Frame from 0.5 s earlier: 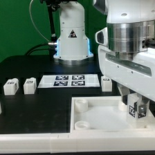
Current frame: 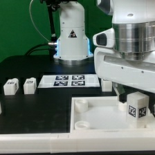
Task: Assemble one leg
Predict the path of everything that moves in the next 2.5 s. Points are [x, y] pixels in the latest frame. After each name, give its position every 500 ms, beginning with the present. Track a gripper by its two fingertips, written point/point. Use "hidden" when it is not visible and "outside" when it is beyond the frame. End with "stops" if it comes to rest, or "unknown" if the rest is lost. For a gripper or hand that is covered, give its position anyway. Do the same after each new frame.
gripper: [126, 103]/outside [120, 108]/[153, 106] [120, 109]/[149, 103] [127, 108]/[142, 105] [128, 107]/[142, 106] [126, 105]/[141, 108]

